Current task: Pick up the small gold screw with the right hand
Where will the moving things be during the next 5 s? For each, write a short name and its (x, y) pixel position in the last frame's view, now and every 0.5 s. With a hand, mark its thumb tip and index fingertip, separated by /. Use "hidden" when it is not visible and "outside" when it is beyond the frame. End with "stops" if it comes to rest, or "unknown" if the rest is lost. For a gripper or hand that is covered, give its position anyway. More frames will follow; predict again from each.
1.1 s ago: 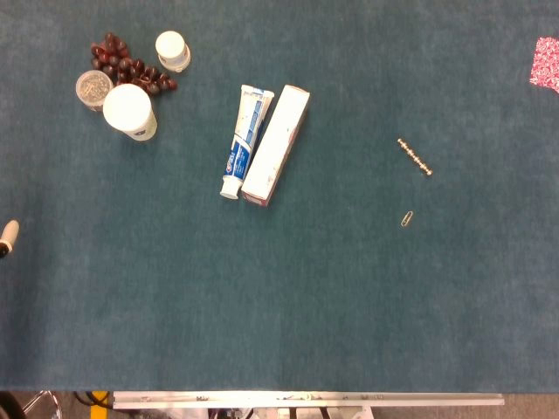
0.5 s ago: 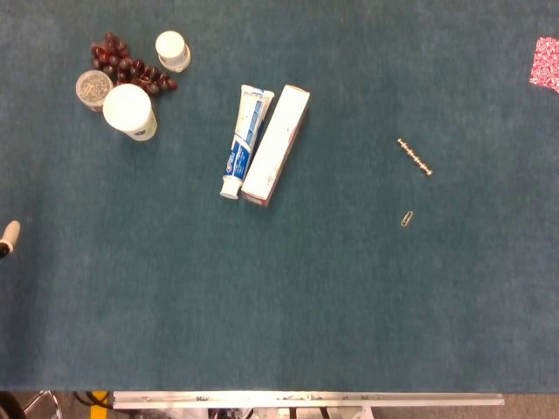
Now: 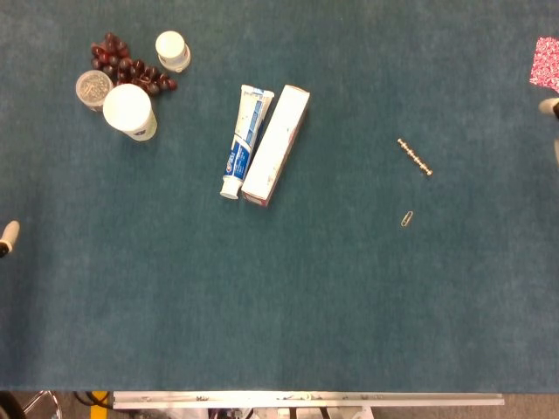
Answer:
small gold screw: (415, 157) (415, 157) (415, 157) (414, 158) (408, 163) (410, 169) stops
left robot hand: (16, 223)/(0, 192) (15, 226)/(0, 195) (16, 230)/(0, 199) (13, 231)/(0, 199) (9, 232)/(0, 201) (7, 234)/(0, 202) (4, 236)/(0, 204) (2, 237)/(0, 205) outside outside outside
right robot hand: (557, 141)/(541, 108) (501, 151)/(480, 121) (439, 171)/(421, 140) (427, 175)/(410, 145) (415, 188)/(397, 159) (414, 177)/(405, 161) (411, 177)/(408, 163) (405, 177)/(403, 164) (395, 179)/(393, 167) stops

